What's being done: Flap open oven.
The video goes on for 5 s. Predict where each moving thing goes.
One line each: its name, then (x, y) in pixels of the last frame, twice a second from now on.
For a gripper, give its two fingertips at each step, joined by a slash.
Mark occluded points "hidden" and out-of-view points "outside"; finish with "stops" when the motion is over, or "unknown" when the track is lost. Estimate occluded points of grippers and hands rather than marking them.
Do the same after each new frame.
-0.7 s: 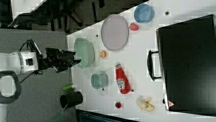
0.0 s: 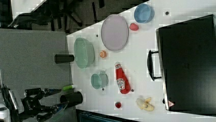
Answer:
oven door with black handle: (160, 66) (160, 66) (160, 66) (160, 66) (160, 66) (159, 66) (158, 65) (157, 65) (155, 64) (153, 64) (153, 64)
robot gripper: (61, 90)/(69, 102) (78, 88)/(81, 93) (98, 81)/(100, 84) (121, 71)/(123, 74) (145, 66)/(148, 67) (154, 68)/(157, 68) (153, 66)/(157, 67) (152, 64)/(156, 65) (148, 65)/(152, 66) (144, 67)/(146, 67) (144, 66)/(146, 66)

